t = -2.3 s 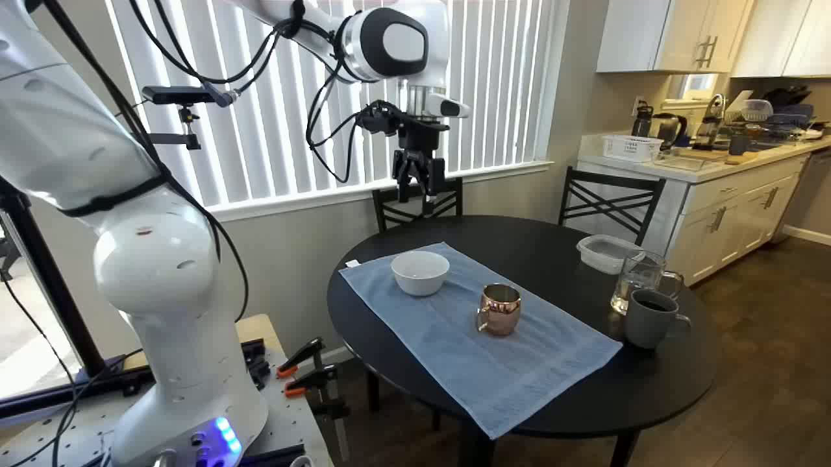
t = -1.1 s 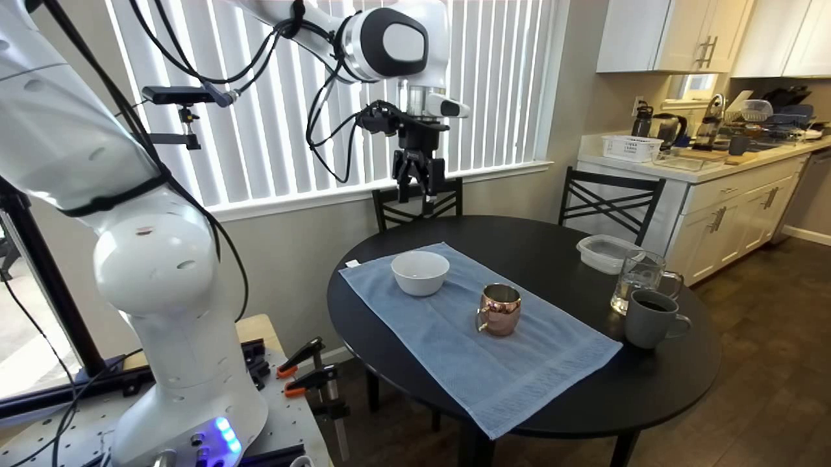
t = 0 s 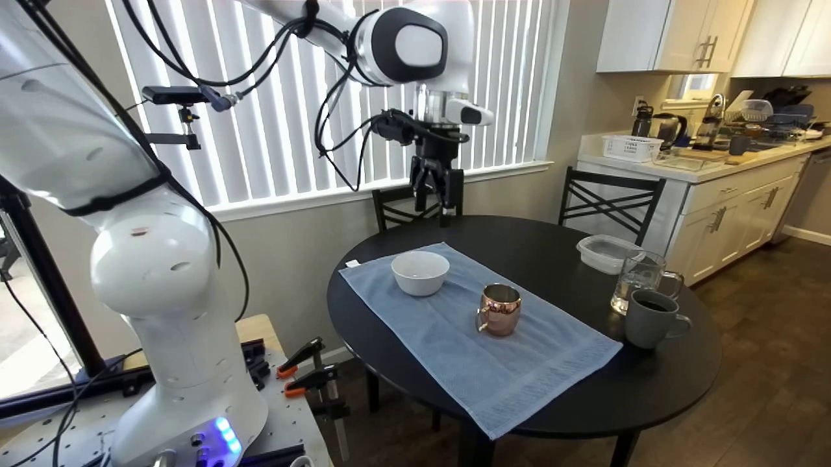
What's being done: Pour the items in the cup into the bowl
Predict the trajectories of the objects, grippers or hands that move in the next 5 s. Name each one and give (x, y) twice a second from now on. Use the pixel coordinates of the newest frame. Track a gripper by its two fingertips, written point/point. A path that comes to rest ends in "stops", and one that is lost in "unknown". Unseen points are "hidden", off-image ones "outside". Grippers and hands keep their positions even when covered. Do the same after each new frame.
gripper: (443, 226)/(421, 212) (504, 283)/(477, 259) (505, 280)/(475, 260) (505, 281)/(476, 260) (498, 329)/(468, 306) (503, 343)/(473, 323) (499, 339)/(470, 320) (495, 331)/(470, 308) (491, 329)/(468, 304) (487, 333)/(471, 315) (490, 339)/(477, 326)

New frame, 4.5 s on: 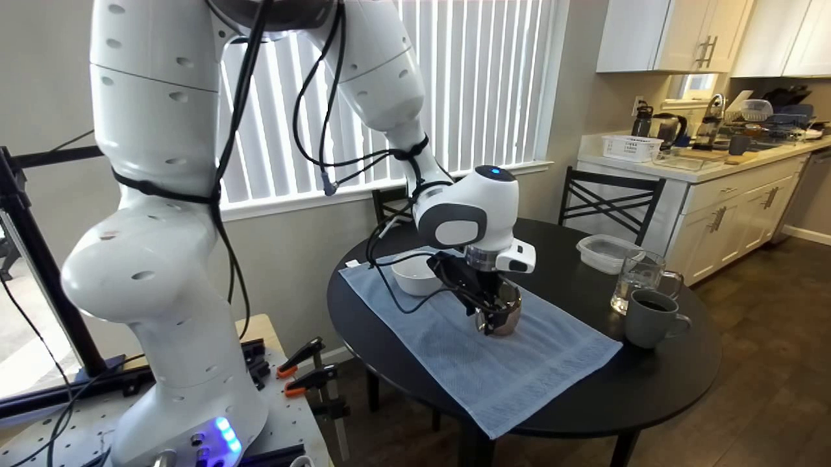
copper mug: (499, 310) (501, 311) (505, 312) (508, 313) (510, 304) (505, 283) (478, 269) (462, 263) (454, 258) (445, 253) (430, 232)
gripper: (488, 333)/(471, 314) (489, 338)/(477, 326) (492, 341)/(480, 330) (490, 334)/(488, 332) (491, 333)/(489, 331) (493, 302)/(490, 301) (471, 295)/(468, 294) (444, 281)/(441, 280) (438, 280)/(435, 279) (438, 280)/(435, 279) (426, 272)/(423, 270)

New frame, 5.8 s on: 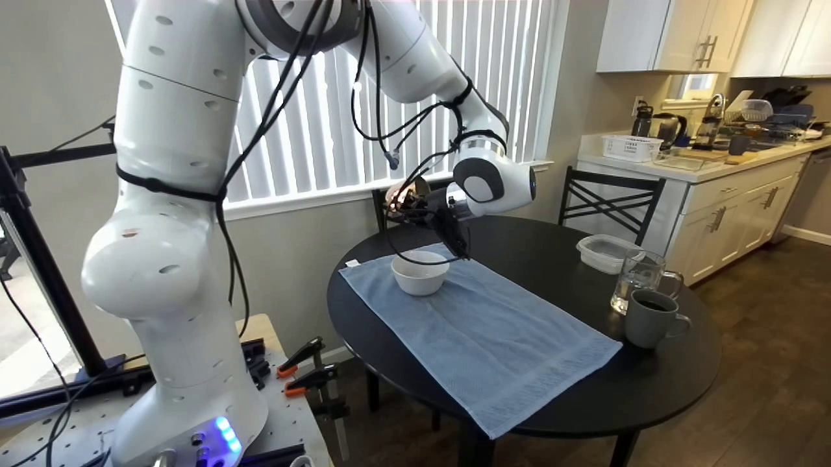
copper mug: (405, 197) (379, 184) (380, 165) (380, 160) (395, 170) (389, 166) (389, 169) (391, 173) (394, 190) (399, 210) (416, 232)
gripper: (395, 219)/(393, 218) (365, 201)/(364, 199) (364, 177)/(364, 175) (361, 173)/(362, 171) (379, 176)/(381, 175) (373, 162)/(375, 161) (369, 168)/(371, 166) (370, 179)/(372, 177) (374, 181)/(375, 179) (382, 213)/(382, 210) (412, 242)/(411, 239)

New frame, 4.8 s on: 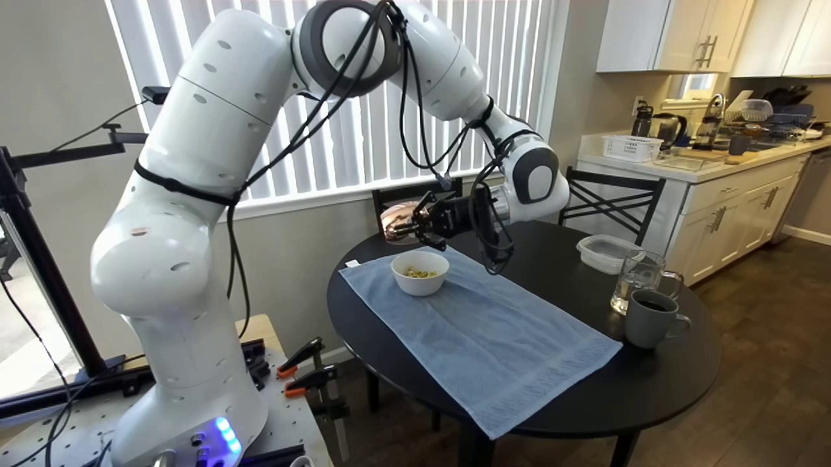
copper mug: (401, 222) (439, 247) (476, 272) (520, 277) (512, 265) (487, 252) (488, 270) (491, 289) (488, 297) (484, 302) (482, 302)
gripper: (396, 233)/(396, 230) (439, 256)/(438, 253) (484, 281)/(481, 279) (534, 286)/(531, 285) (516, 280)/(513, 279) (486, 271)/(484, 270) (472, 294)/(470, 293) (490, 310)/(488, 309) (491, 316)/(481, 313) (488, 316)/(462, 305) (449, 287)/(420, 263)

